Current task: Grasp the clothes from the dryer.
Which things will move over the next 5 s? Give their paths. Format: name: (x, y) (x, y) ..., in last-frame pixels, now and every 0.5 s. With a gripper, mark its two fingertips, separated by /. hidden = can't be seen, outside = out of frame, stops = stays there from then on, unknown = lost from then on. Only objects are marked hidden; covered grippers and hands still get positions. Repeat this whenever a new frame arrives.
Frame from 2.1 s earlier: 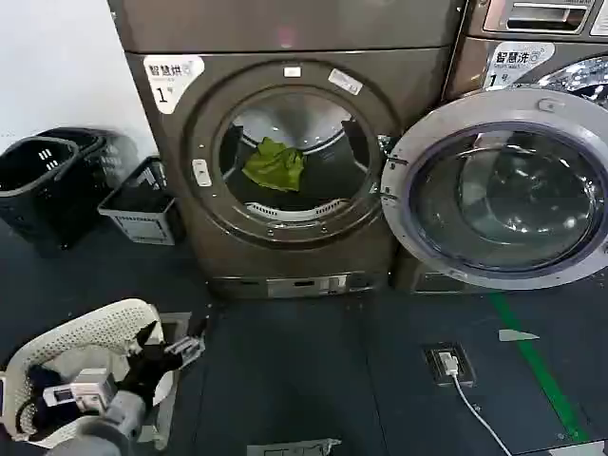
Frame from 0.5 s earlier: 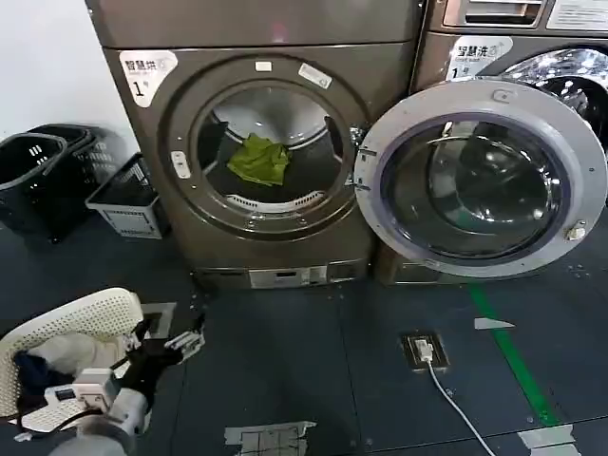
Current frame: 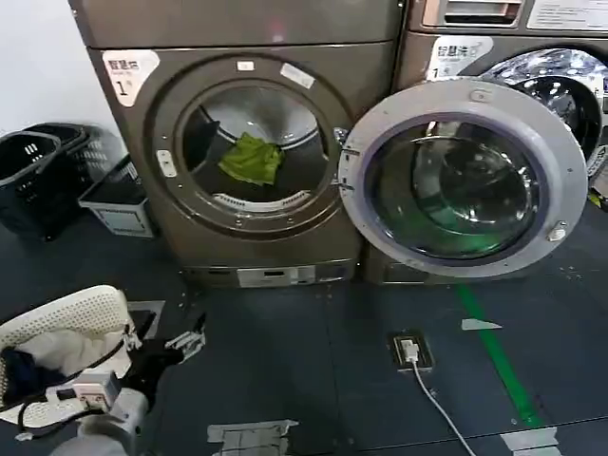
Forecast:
green cloth: (252, 160) (241, 160) (240, 164) (238, 168) (236, 173) (233, 181) (230, 188) (225, 195) (224, 203) (220, 211) (216, 221)
robot's left gripper: (173, 314)/(211, 314) (174, 315)/(211, 315) (173, 313)/(211, 313) (175, 311)/(212, 311) (178, 302)/(216, 304) (184, 299)/(221, 302) (192, 298)/(228, 301) (195, 297)/(230, 301) (193, 297)/(229, 301) (189, 297)/(225, 301) (188, 295)/(224, 299)

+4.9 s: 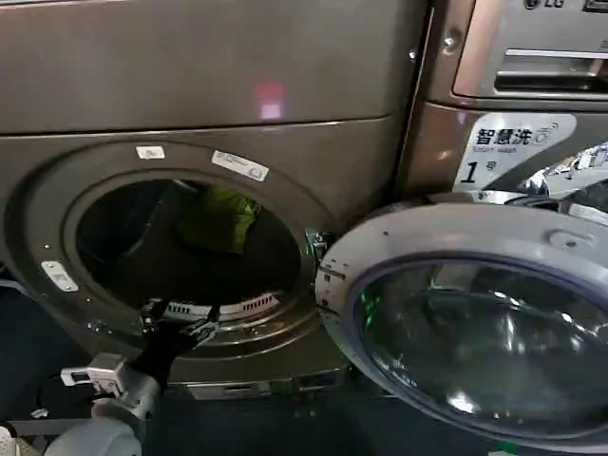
green cloth: (218, 219) (210, 233) (204, 249) (198, 268) hidden hidden hidden hidden hidden hidden hidden
robot's left gripper: (188, 296)/(224, 299) (191, 294)/(226, 298) (192, 293)/(228, 297) (192, 293)/(228, 297) (199, 279)/(233, 283) (220, 244)/(251, 246) (231, 221)/(260, 223) (241, 213)/(267, 215) (253, 212)/(278, 216) (272, 219)/(292, 233) (280, 235)/(289, 257)

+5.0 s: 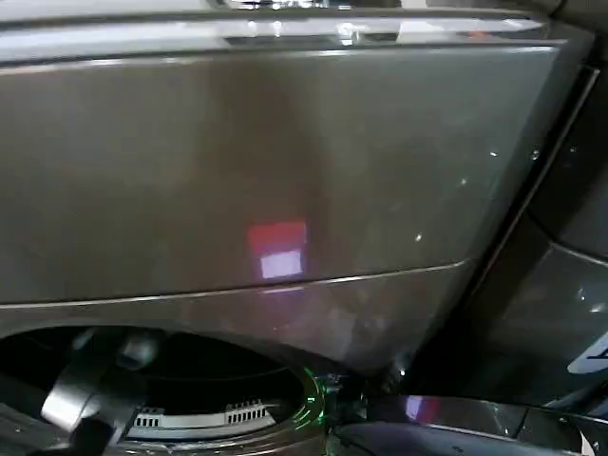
robot's left gripper: (280, 235)/(289, 257) (261, 246)/(261, 271) (247, 256)/(242, 280) (250, 271)/(250, 271) (255, 273)/(255, 273) (270, 264)/(270, 264) (281, 226)/(281, 226) (273, 198)/(273, 198) (246, 185)/(246, 185) (217, 189)/(217, 189) (211, 200)/(211, 200)

